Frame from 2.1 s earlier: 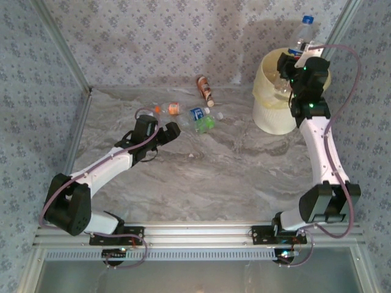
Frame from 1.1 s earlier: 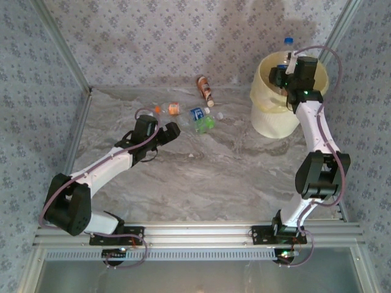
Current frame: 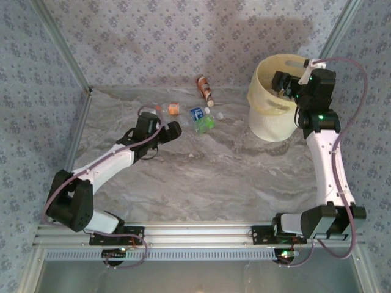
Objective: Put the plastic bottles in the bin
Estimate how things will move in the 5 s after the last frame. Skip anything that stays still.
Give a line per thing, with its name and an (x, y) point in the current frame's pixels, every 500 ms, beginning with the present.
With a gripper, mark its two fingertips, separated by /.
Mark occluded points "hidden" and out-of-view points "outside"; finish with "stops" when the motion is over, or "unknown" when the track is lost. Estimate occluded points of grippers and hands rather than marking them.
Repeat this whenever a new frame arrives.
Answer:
green label bottle: (204, 125) (204, 125) (204, 125) (206, 122) (204, 128) (206, 135) (216, 137) (218, 139) (222, 135) (237, 114) (254, 92)
robot's left gripper: (160, 136)/(177, 128) (170, 126)/(189, 123) (187, 122)/(203, 127) (193, 124)/(205, 131) (190, 133)/(200, 138) (191, 140)/(201, 144) (203, 143)/(212, 148) (206, 145)/(215, 151) (204, 141)/(220, 152) (187, 125)/(207, 133) (165, 124)/(186, 126)
robot's right gripper: (280, 74)/(304, 81) (268, 89)/(288, 91) (259, 105)/(278, 106) (260, 107)/(278, 107) (252, 119)/(270, 121) (240, 130)/(254, 139) (220, 127)/(230, 138) (217, 129)/(224, 137) (219, 131)/(224, 137) (230, 118)/(237, 123) (254, 83)/(263, 87)

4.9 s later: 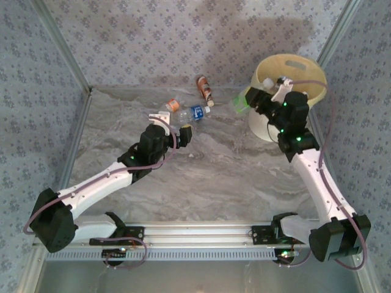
green label bottle: (249, 97) (271, 90) (291, 88) (309, 87) (303, 93) (296, 95) stops
robot's left gripper: (166, 124)/(187, 126) (162, 127)/(184, 128) (159, 131)/(181, 131) (158, 131)/(179, 130) (155, 132)/(177, 130) (156, 134)/(177, 133) (158, 135)/(179, 133) (155, 121)/(175, 120) (147, 113)/(166, 112) (152, 114)/(168, 116) (162, 112)/(172, 115)
robot's right gripper: (249, 89)/(258, 92) (283, 61)/(293, 66) (305, 65)/(316, 72) (307, 70)/(327, 76) (294, 69)/(319, 76) (278, 66)/(297, 73) (264, 65)/(281, 70) (263, 84)/(281, 86) (252, 109)/(270, 106) (255, 110)/(275, 106) (256, 111)/(278, 108)

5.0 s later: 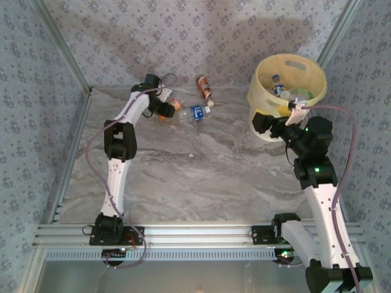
clear bottle with orange cap and label: (172, 107) (175, 108) (169, 119) (178, 120) (189, 121) (202, 120) (208, 122) (212, 121) (230, 114) (262, 95) (290, 74)
robot's left gripper: (162, 112)/(172, 115) (165, 118)/(172, 120) (160, 131)/(167, 132) (164, 140)/(171, 141) (185, 136)/(190, 137) (198, 135)/(202, 137) (207, 138)/(210, 141) (206, 137)/(212, 142) (196, 126)/(203, 133) (160, 120)/(176, 123) (153, 120)/(170, 121)
robot's right gripper: (256, 110)/(277, 108) (258, 112)/(281, 109) (257, 114)/(279, 112) (240, 125)/(257, 127) (218, 127)/(233, 128) (203, 120)/(215, 120) (201, 113)/(208, 114) (204, 113)/(210, 114) (218, 110)/(225, 111) (252, 86)/(261, 88) (287, 56)/(297, 61)

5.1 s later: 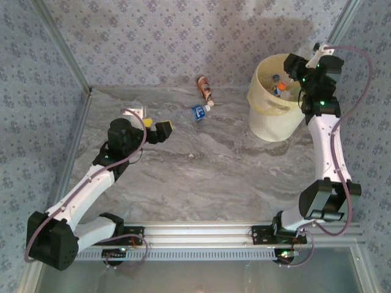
clear bottle with orange cap and label: (294, 71) (302, 65) (294, 80) (295, 82) stops
robot's left gripper: (152, 121)/(169, 122) (150, 121)/(168, 121) (149, 123)/(167, 122) (151, 127)/(169, 125) (154, 130)/(172, 125) (165, 111)/(181, 106) (179, 110)/(190, 102) (189, 120)/(198, 111) (186, 121)/(194, 113) (180, 123)/(189, 114) (176, 125)/(185, 115)
robot's right gripper: (291, 56)/(302, 60) (298, 50)/(312, 50) (280, 68)/(302, 60) (269, 62)/(296, 57) (215, 86)/(237, 88) (208, 101)/(223, 114) (210, 100)/(221, 115) (205, 106)/(216, 121) (198, 109)/(211, 120) (192, 115)/(209, 119) (195, 123)/(208, 123)

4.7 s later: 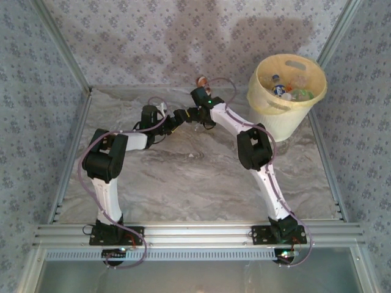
blue label bottle with white cap: (199, 116) (201, 115) (210, 109) (247, 86) (285, 64) (293, 65) (294, 73) stops
robot's left gripper: (179, 124)/(188, 115) (174, 124)/(184, 115) (170, 126)/(181, 118) (162, 121)/(175, 114) (160, 127)/(174, 119) (158, 127)/(172, 120) (155, 130)/(170, 122) (151, 131)/(166, 122) (149, 134)/(165, 125) (151, 135)/(166, 127) (165, 121)/(179, 113)
robot's right gripper: (192, 119)/(208, 121) (196, 125)/(208, 124) (201, 115)/(214, 113) (240, 79)/(255, 79) (282, 66)/(294, 73) (278, 58)/(298, 70) (219, 71)/(241, 67) (207, 94)/(220, 89) (205, 101)/(216, 96) (208, 105)/(219, 101) (203, 108)/(214, 101)

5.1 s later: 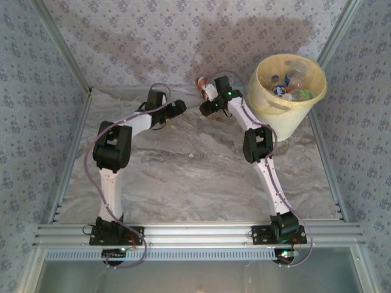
clear bottle with blue cap: (280, 91) (280, 91) (288, 96) (293, 98) (293, 98) (293, 98) (293, 98) (293, 98) hidden hidden (293, 98)
green label bottle: (298, 96) (298, 96) (313, 99) (321, 101) (321, 101) (321, 101) (321, 101) (321, 101) hidden hidden hidden
clear bottle with orange cap and label: (296, 83) (296, 83) (304, 88) (308, 91) (308, 91) (308, 91) (308, 91) (308, 91) hidden hidden (308, 91)
blue label bottle with white cap: (294, 73) (294, 73) (299, 77) (301, 79) (301, 80) (301, 80) (301, 80) (301, 80) hidden hidden hidden
brown coffee bottle: (205, 90) (206, 91) (208, 90) (209, 90) (208, 91) (209, 92) (208, 98) (208, 97) (263, 70) (292, 70) (293, 84)
cream bin with yellow liner: (283, 96) (284, 96) (293, 101) (298, 103) stops
robot's left gripper: (170, 115)/(184, 107) (185, 103)/(201, 100) (193, 107)/(208, 105) (198, 107)/(209, 104) (173, 108)/(189, 101) (169, 107)/(184, 99) (172, 109)/(187, 101) (168, 111)/(180, 100) (162, 107)/(173, 96) (160, 113)/(172, 102) (156, 115)/(169, 104)
robot's right gripper: (203, 110)/(213, 103) (198, 111)/(208, 103) (214, 95)/(229, 88) (211, 89)/(227, 91) (204, 95)/(217, 101) (205, 100)/(212, 104) (205, 103)/(210, 106) (202, 122)/(208, 122) (256, 86)/(264, 87) (297, 86)/(304, 90) (290, 87)/(304, 93)

